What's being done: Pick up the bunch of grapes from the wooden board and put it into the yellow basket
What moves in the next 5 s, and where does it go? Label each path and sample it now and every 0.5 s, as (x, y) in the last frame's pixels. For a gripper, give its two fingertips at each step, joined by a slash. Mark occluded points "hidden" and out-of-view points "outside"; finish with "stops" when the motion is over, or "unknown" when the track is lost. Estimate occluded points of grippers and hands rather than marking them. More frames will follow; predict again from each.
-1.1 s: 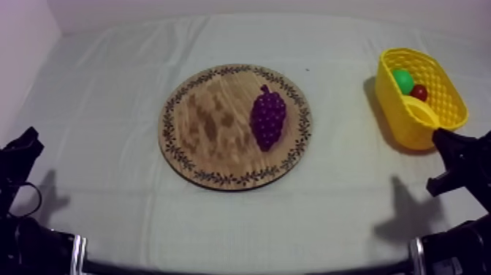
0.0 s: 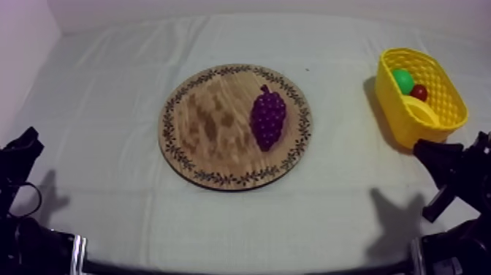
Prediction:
purple bunch of grapes: (269, 119) (269, 119) (269, 119) (269, 119) (269, 119) (269, 119) (269, 119) (269, 119) (269, 119) (269, 119) (275, 92)
robot's right gripper: (421, 148)/(422, 147) (413, 123)/(414, 122) (373, 47)/(373, 47) (311, 35)/(315, 34) (285, 47)/(333, 37) (278, 79)/(330, 68) (268, 105)/(317, 93) (258, 118)/(304, 104) (250, 119)/(294, 107) (255, 120)/(288, 110) (259, 98)/(293, 89)

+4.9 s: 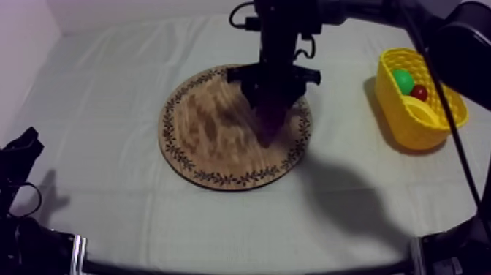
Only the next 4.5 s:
purple bunch of grapes: (272, 106) (288, 38) (343, 21) (369, 51) (394, 81) (414, 105) (412, 108) (409, 111) stops
robot's right gripper: (257, 108)/(291, 99) (270, 40)/(307, 34) (322, 21)/(358, 17) (407, 40)/(439, 39) (427, 60)/(457, 60) (406, 85)/(444, 81) (424, 68)/(454, 67) (467, 74)/(470, 74) (476, 117)/(477, 118) (453, 142)/(454, 142)

